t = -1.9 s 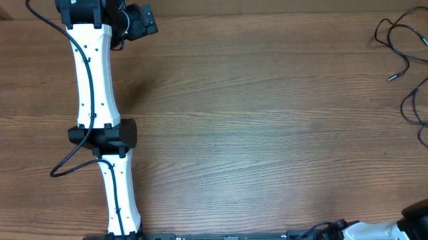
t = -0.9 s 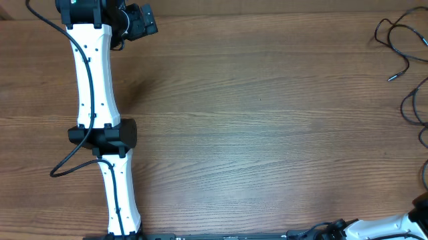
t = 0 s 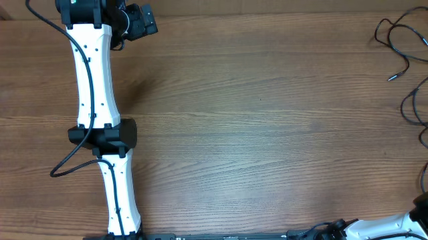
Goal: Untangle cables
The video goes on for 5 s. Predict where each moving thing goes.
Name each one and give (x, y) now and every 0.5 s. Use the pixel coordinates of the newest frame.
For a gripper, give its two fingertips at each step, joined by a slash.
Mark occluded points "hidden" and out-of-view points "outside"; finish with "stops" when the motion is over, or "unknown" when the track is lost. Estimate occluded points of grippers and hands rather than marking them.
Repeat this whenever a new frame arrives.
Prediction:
robot's right gripper: outside outside outside outside outside/(427, 139) outside outside outside outside outside outside

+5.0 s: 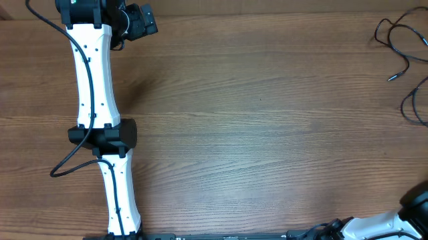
robot's right gripper: outside (403, 51)/(403, 51) outside outside (411, 5)/outside (374, 17)/(404, 26) (383, 94)/outside (351, 103)/(393, 103) (341, 107)/(384, 100) (329, 113)/(369, 109) (327, 123)/(363, 124)

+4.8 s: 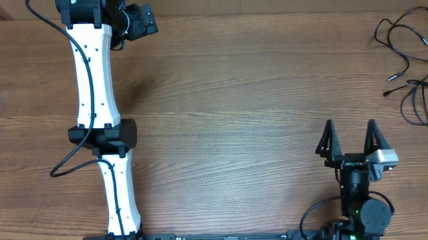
robot's left gripper: (123, 41)/(155, 28) (123, 41)/(154, 28) (123, 41)/(155, 28) (122, 41)/(154, 28) outside outside (89, 70)/(137, 68) (89, 123)/(134, 122) (102, 135)/(141, 133) (106, 142)/(143, 140) (106, 142)/(143, 140)
robot's right gripper: (330, 121)/(368, 121) (320, 129)/(354, 132) (316, 134)/(349, 138) stops

